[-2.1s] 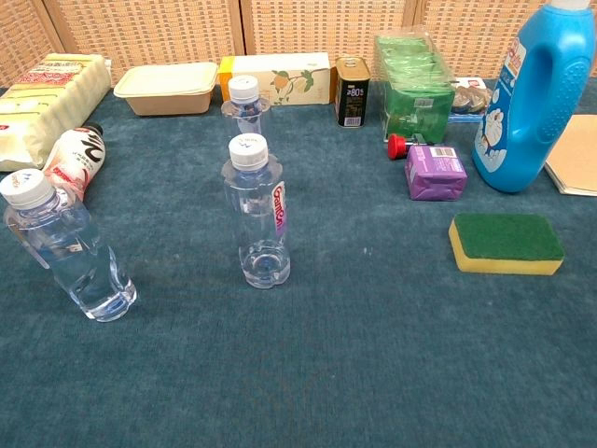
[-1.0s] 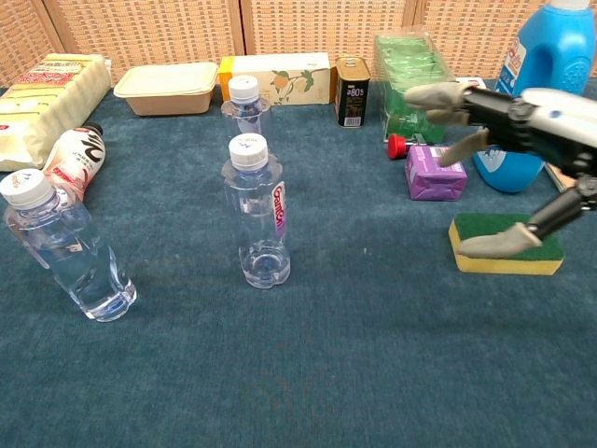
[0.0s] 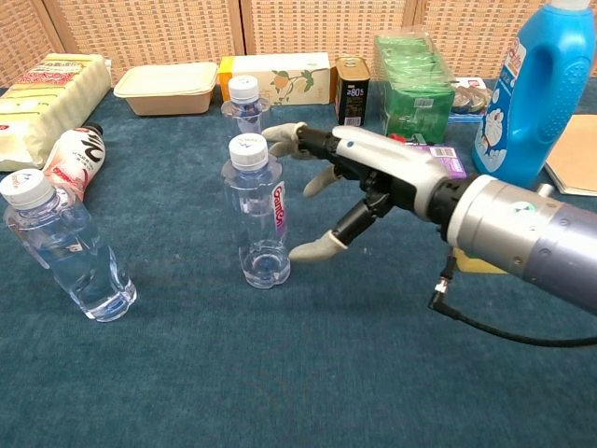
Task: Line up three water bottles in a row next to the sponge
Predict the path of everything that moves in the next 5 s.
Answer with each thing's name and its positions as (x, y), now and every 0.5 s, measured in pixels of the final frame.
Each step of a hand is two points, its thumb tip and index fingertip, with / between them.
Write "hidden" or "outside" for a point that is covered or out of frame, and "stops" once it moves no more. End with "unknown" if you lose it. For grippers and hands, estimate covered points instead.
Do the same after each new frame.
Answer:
empty clear water bottle with white cap: (257, 213) (262, 211) (283, 203) (381, 172) (432, 175) (439, 185) (431, 194) stops
right robot hand: (290, 256)/(262, 134) (262, 251)/(250, 151) (273, 230)/(268, 155) (371, 194)/(363, 131) (423, 199)/(415, 131) (434, 205)/(421, 134) (482, 188)/(457, 96) (595, 140)/(585, 35) outside outside outside

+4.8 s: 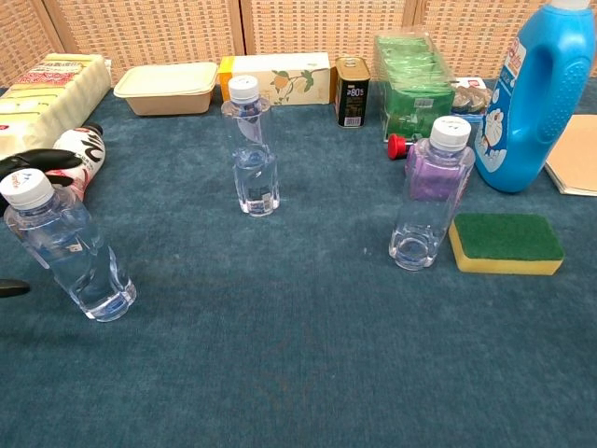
clear water bottle with white cap: (70, 246) (70, 246) (98, 236) (180, 181) (273, 167) (331, 176) (347, 192) (341, 199) stops
left robot hand: (29, 287)/(81, 161) (94, 278)/(133, 192) (131, 243)/(153, 203) (219, 183)/(226, 157) (314, 169)/(314, 147) (372, 179)/(369, 158) (385, 197)/(392, 153) (381, 200)/(387, 105) (370, 140)/(368, 18) (260, 49)/(256, 0) (201, 99)/(208, 15)

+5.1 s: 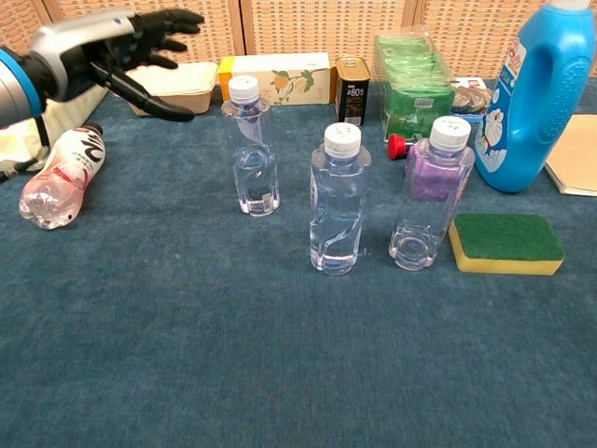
clear water bottle with white cap: (251, 147) (251, 147) (255, 147) (253, 147) (205, 167) (218, 189) (230, 209) (234, 213) (235, 203) (232, 203) (231, 201)
left robot hand: (193, 116)/(203, 19) (237, 166)/(239, 77) (270, 161)/(277, 93) (271, 153)/(271, 105) (222, 180)/(236, 152) (234, 203)/(252, 174) (246, 224)/(265, 194) (248, 233)/(281, 163) (246, 227)/(274, 133) (235, 249)/(269, 137) (174, 215)/(215, 91)

